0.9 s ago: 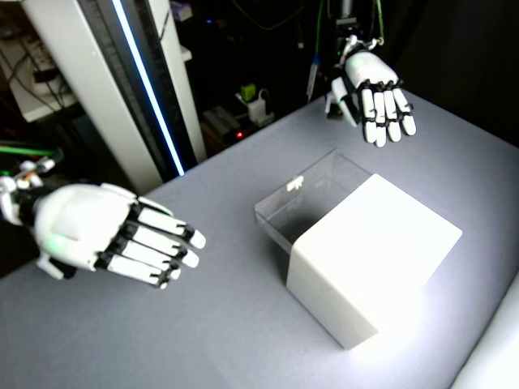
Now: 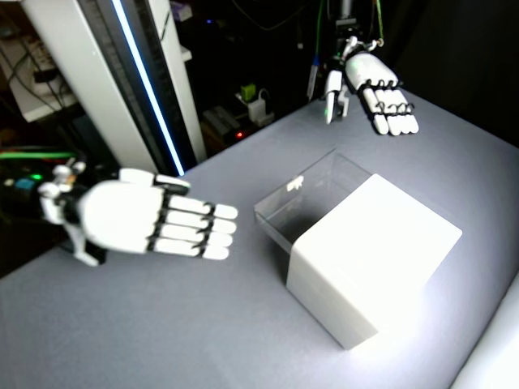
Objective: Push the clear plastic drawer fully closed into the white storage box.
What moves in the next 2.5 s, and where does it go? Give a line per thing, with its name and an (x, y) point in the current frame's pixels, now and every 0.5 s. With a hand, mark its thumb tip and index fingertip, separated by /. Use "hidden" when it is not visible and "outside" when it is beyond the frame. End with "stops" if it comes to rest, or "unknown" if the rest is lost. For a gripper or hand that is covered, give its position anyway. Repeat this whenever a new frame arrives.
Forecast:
clear plastic drawer: (333, 221) (333, 221) (334, 222) (340, 227) (355, 240) (371, 254)
left robot hand: (189, 186)/(236, 213) (213, 170)/(264, 188) (232, 156)/(285, 168) (243, 152)/(298, 162) (256, 161)/(312, 171) (269, 169)/(327, 180)
right robot hand: (328, 122)/(384, 132) (339, 124)/(389, 129) (347, 124)/(394, 126) (350, 124)/(398, 124) stops

